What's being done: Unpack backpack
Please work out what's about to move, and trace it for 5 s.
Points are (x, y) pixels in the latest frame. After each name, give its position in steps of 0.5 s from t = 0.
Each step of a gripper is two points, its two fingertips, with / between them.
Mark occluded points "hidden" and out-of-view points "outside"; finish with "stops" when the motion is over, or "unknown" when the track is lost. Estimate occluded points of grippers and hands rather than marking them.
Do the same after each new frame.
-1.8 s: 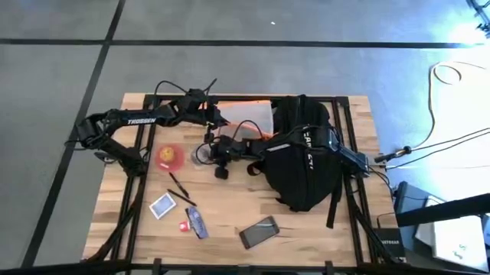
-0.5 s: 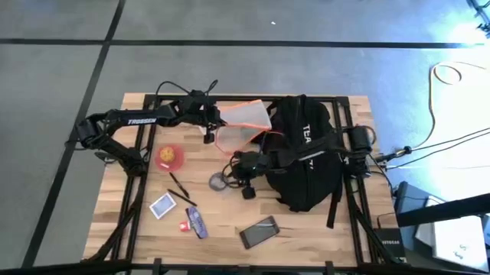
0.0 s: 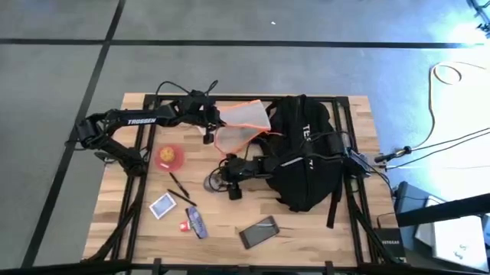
white mesh pouch with orange trim: (237, 125) (237, 125) (237, 125) (237, 125) (237, 125) (237, 125) (236, 125) (231, 130) (229, 136) (230, 136) (236, 136)
round gray case: (214, 183) (211, 183) (212, 181) (214, 179) (217, 178) (221, 167) (224, 152) (227, 142) (228, 143) hidden hidden
left gripper: (226, 124)/(225, 125) (226, 124)/(225, 125) (226, 124)/(225, 125) (226, 124)/(225, 125) (226, 124)/(225, 125) (226, 124)/(225, 125) (225, 125)/(224, 126) (227, 131)/(227, 133) (231, 137)/(231, 139) stops
right gripper: (213, 176)/(213, 189) (207, 175)/(208, 189) (210, 175)/(211, 188) (213, 173)/(214, 186) (217, 170)/(218, 184) (221, 160)/(221, 173) (226, 145)/(225, 158) (230, 135)/(229, 147) (229, 134)/(227, 148) (229, 135)/(228, 152) (229, 153)/(229, 173)

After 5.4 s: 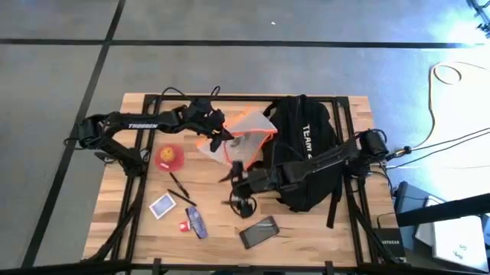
left gripper: (234, 137)/(234, 138) (235, 135)/(234, 137) (236, 144)/(235, 146) stops
right gripper: (218, 182)/(221, 202) (204, 226)/(208, 246) (203, 225)/(204, 243) (201, 222)/(200, 233) (202, 222)/(201, 227) (205, 226)/(204, 230) (208, 231)/(208, 236) (208, 229)/(208, 239) (204, 222)/(204, 239) (203, 225)/(202, 236) (205, 228)/(204, 231)

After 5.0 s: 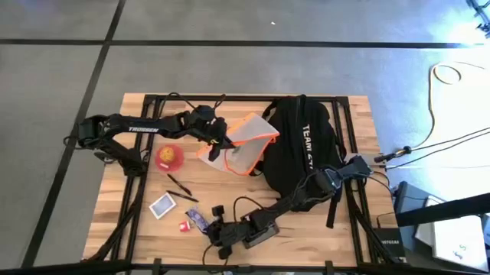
white mesh pouch with orange trim: (240, 144) (239, 144) (239, 146) (239, 148) (236, 150) (233, 156) (233, 156) (235, 156) (237, 156) (238, 157) (238, 160)
blue-purple packet: (199, 221) (219, 227) (243, 200) (252, 178) (241, 164) hidden hidden hidden hidden hidden hidden
left gripper: (236, 147)/(235, 148) (235, 147)/(234, 148) (236, 149)/(235, 150) (235, 151)/(234, 153) (233, 156)/(233, 157) (233, 161)/(232, 163) (234, 160)/(233, 162) (235, 160)/(235, 162) (237, 160)/(236, 162) (237, 163)/(236, 164) (237, 168)/(236, 170)
right gripper: (205, 228)/(204, 231) (226, 233)/(224, 236) (247, 208)/(244, 210) (254, 185)/(250, 187) (239, 165)/(237, 168) (228, 154)/(227, 160) (234, 163)/(233, 181) (209, 190)/(210, 207) (188, 209)/(193, 225) (178, 216)/(185, 231) (178, 218)/(183, 233)

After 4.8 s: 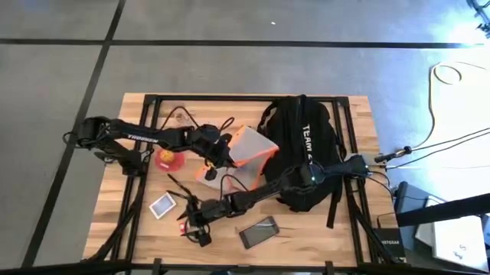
white mesh pouch with orange trim: (238, 159) (239, 161) (239, 161) (239, 161) (239, 162) (239, 162) (238, 162) (236, 161) (237, 161) (247, 157) (248, 158)
small red and white charger: (185, 226) (185, 225) (185, 227) (192, 227) (223, 217) (247, 190) (247, 177) hidden hidden hidden hidden
right gripper: (176, 220)/(181, 235) (181, 217)/(185, 232) (184, 222)/(186, 233) (191, 222)/(192, 232) (224, 213)/(221, 221) (252, 190)/(242, 190) (249, 174)/(239, 176) (242, 165)/(234, 172) (240, 157)/(230, 171) (230, 186)/(222, 207) (205, 199)/(203, 218)

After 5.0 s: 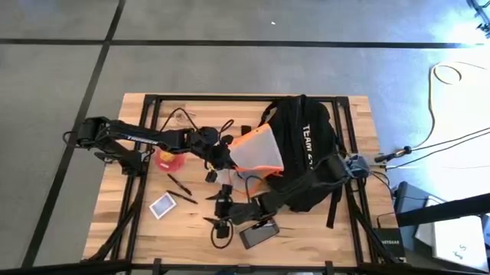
slim black pen: (182, 196) (182, 196) (182, 193) (182, 193) (181, 195) (181, 200) (208, 193) (236, 186) (258, 181) hidden hidden
right gripper: (205, 199)/(203, 218) (189, 199)/(187, 217) (191, 195)/(188, 212) (191, 195)/(189, 202) (191, 197)/(190, 199) (191, 202)/(191, 205) (217, 196)/(216, 198) (243, 190)/(241, 192) (263, 184)/(260, 186) (255, 178)/(252, 180) (247, 172)/(244, 174)

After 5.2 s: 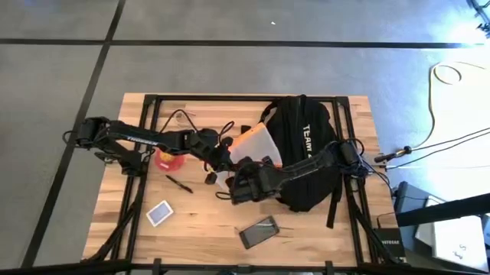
black pen with grip: (179, 184) (179, 184) (179, 184) (179, 184) (179, 184) (179, 184) (179, 184) (179, 183) (180, 193) (180, 202) (182, 200)
right gripper: (244, 170)/(241, 172) (247, 175)/(235, 181) (253, 191)/(235, 203) (215, 193)/(205, 208) (193, 191)/(186, 207) (193, 184)/(186, 197) (191, 183)/(185, 193) (189, 186)/(188, 189) (190, 194)/(189, 197) (191, 202)/(190, 205) (193, 200)/(192, 203)

